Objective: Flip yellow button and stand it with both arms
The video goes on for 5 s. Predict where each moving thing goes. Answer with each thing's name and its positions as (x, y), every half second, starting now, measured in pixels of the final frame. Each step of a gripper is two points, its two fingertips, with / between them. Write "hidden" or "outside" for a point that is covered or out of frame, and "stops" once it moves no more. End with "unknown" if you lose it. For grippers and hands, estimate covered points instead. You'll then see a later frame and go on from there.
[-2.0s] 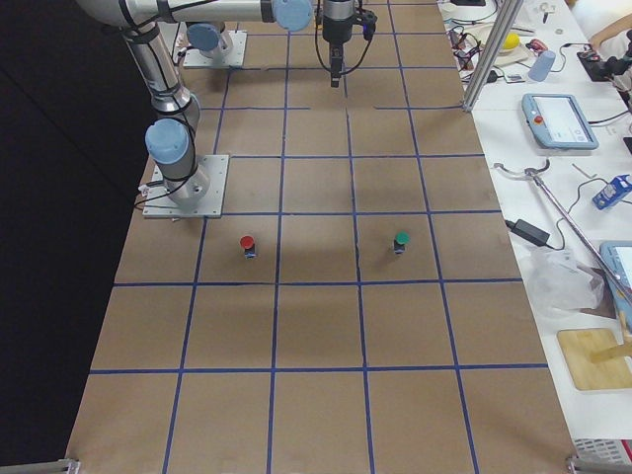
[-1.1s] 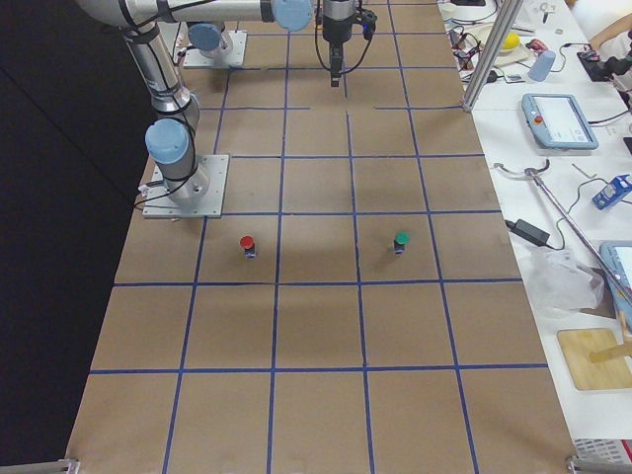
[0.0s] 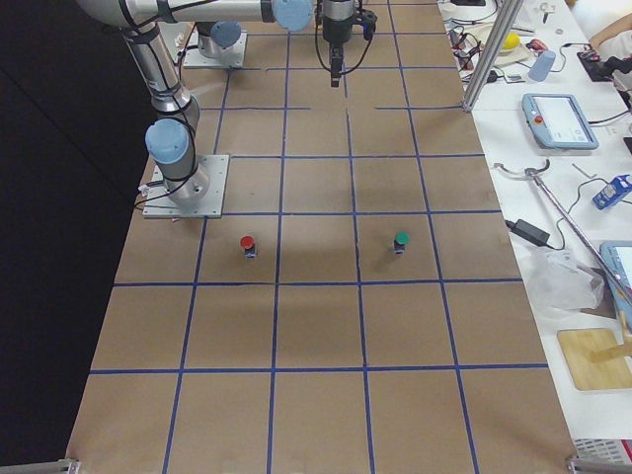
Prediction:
robot's left gripper: (318, 1)/(318, 11) (316, 2)/(315, 11) (315, 7)/(315, 15) (315, 11)/(314, 18) (314, 14)/(314, 19) (319, 13)/(318, 16) (323, 11)/(324, 13) (330, 7)/(334, 4) (337, 2)/outside (339, 7)/outside (339, 17)/(346, 9)
robot's right gripper: (334, 68)/(335, 86) (334, 68)/(334, 86) (333, 68)/(334, 87) (333, 68)/(333, 87) (333, 68)/(333, 87) (333, 68)/(333, 86) (333, 67)/(333, 86) (337, 63)/(337, 83) (338, 60)/(331, 86) (343, 36)/(328, 64) (348, 15)/(329, 41)

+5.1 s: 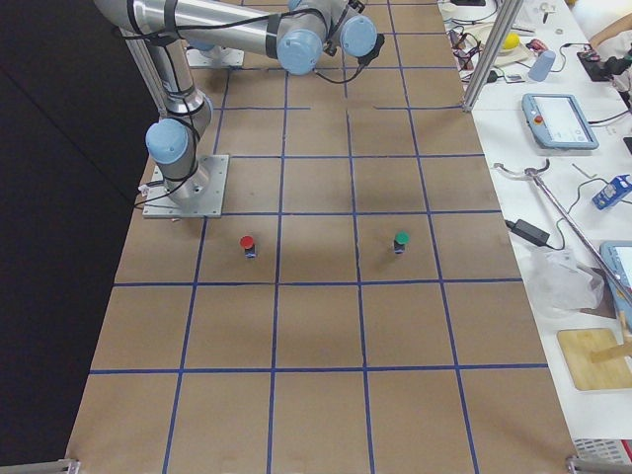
yellow push button: hidden hidden hidden hidden hidden hidden hidden hidden hidden (321, 162) (322, 189)
robot's left gripper: (339, 18)/(347, 10) (337, 18)/(345, 10) (337, 16)/(345, 8) (337, 14)/(345, 6) (338, 13)/(346, 5) (334, 11)/outside (325, 5)/outside (317, 3)/outside outside outside outside
robot's right gripper: (349, 13)/(331, 40) (355, 9)/(339, 36) (354, 9)/(340, 34) (352, 12)/(341, 29) (352, 11)/(344, 24) (352, 10)/(346, 21) (360, 20)/(354, 30) (355, 66)/(349, 76) (333, 118)/(328, 126) (332, 156)/(329, 164) (332, 194)/(331, 203)

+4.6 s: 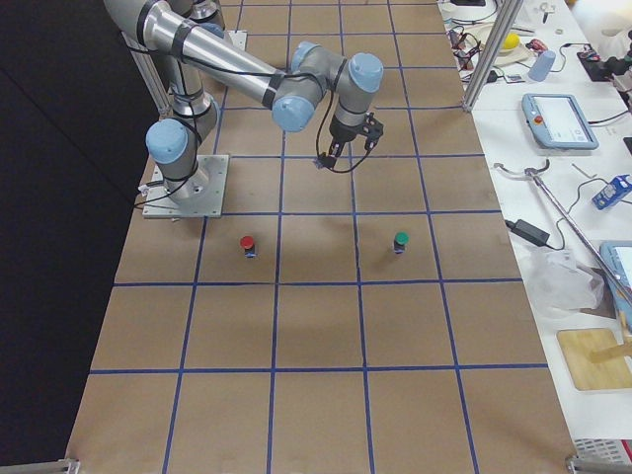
yellow push button: (321, 162) (322, 194) (324, 226) (325, 244) (326, 243) (326, 241) stops
robot's right gripper: (333, 161)/(330, 169) (332, 200)/(331, 209) (329, 228)/(331, 238) (330, 238)/(333, 248) (330, 237)/(333, 247) (331, 232)/(335, 245) (331, 219)/(339, 244) (341, 190)/(352, 215) (347, 137)/(357, 164) (349, 79)/(357, 100) (343, 52)/(346, 71)

